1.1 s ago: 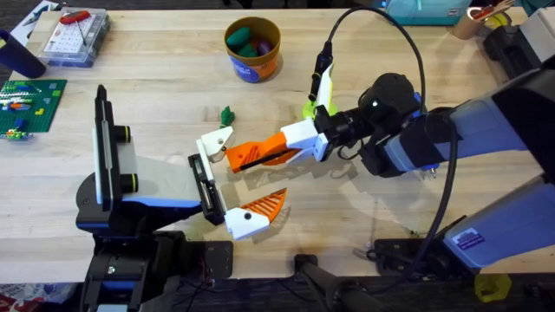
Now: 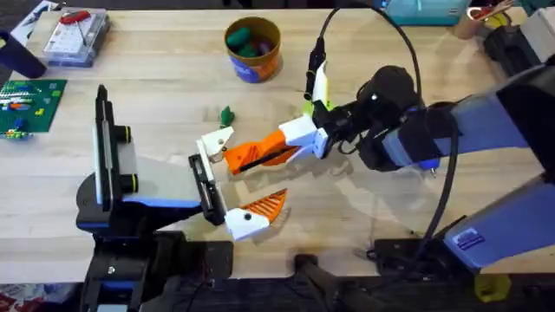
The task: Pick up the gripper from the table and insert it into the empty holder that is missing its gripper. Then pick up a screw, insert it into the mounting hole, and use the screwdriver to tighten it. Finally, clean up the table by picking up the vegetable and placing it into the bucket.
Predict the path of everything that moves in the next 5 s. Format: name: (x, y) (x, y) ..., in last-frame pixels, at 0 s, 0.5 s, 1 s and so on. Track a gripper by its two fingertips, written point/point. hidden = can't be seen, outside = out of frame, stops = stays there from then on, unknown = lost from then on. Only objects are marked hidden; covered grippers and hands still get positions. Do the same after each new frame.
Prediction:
orange gripper finger with black pad: (248, 157) (248, 157) (247, 154) (247, 152) (247, 150) (245, 147) (240, 144) (235, 142) stops
robot's right gripper: (264, 155)/(264, 155) (264, 155)/(264, 155) (264, 153)/(264, 153) (264, 152)/(264, 152) (262, 148)/(262, 148) (261, 145)/(261, 145) (255, 140)/(255, 140) (247, 143)/(247, 143) (244, 142)/(244, 142) stops

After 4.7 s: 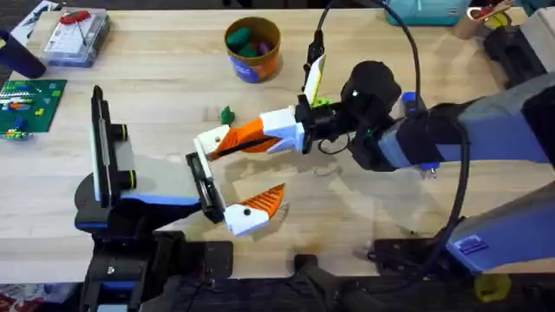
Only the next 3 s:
robot's right gripper: (243, 140)/(243, 140) (243, 140)/(243, 140) (232, 124)/(242, 149) (233, 118)/(242, 144) (264, 73)/(269, 100) (274, 58)/(294, 83) (335, 83)/(373, 89)

